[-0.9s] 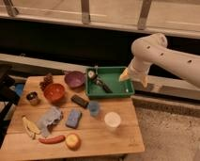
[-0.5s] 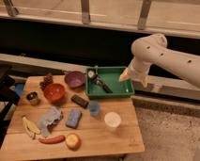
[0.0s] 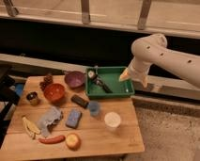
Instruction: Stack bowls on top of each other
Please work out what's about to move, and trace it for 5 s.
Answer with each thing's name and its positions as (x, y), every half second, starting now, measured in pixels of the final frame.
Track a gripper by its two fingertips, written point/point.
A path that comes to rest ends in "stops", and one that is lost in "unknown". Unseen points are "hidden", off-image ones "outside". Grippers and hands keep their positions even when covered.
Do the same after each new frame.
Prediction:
robot's right gripper: (124, 80)/(146, 86) (124, 80)/(146, 86) (124, 80)/(146, 86) (122, 78)/(144, 84) (100, 74)/(122, 77) (77, 71)/(100, 73) (79, 71)/(102, 73) (63, 75)/(85, 74) (47, 82)/(70, 79) (46, 84)/(69, 80) (46, 86)/(68, 84)

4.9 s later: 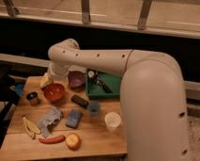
red bowl: (54, 93) (54, 93) (54, 93) (54, 93) (54, 93) (51, 93) (47, 93) (42, 83) (50, 72) (68, 71) (70, 72)
robot's right gripper: (46, 85)/(69, 82) (47, 91)/(68, 90) (48, 94)/(68, 93) (52, 95)/(72, 95) (57, 92)/(75, 94) (61, 93)/(68, 94) (61, 92)/(62, 92) (57, 82)/(59, 82) (63, 71)/(64, 71) (82, 71)/(83, 71) (82, 73)/(85, 74)

